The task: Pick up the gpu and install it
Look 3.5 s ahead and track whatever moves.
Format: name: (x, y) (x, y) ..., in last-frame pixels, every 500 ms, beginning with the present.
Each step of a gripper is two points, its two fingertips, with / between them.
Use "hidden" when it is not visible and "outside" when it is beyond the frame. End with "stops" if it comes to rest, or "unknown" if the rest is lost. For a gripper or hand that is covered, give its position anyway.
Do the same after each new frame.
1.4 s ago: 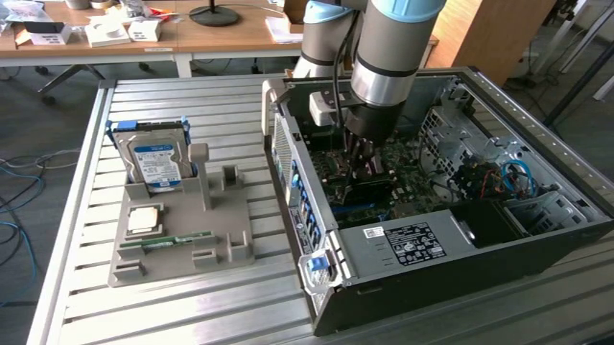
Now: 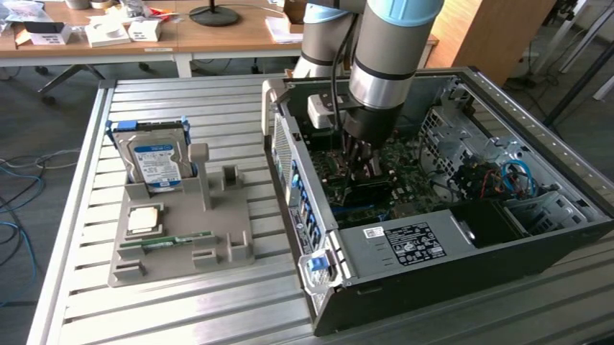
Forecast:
robot gripper: (350, 183)/(351, 177) (350, 183)/(351, 177) (350, 182)/(351, 175) (350, 179)/(351, 172) (352, 175)/(352, 168) (353, 171)/(354, 164) (354, 167)/(355, 160) (356, 163)/(356, 155)

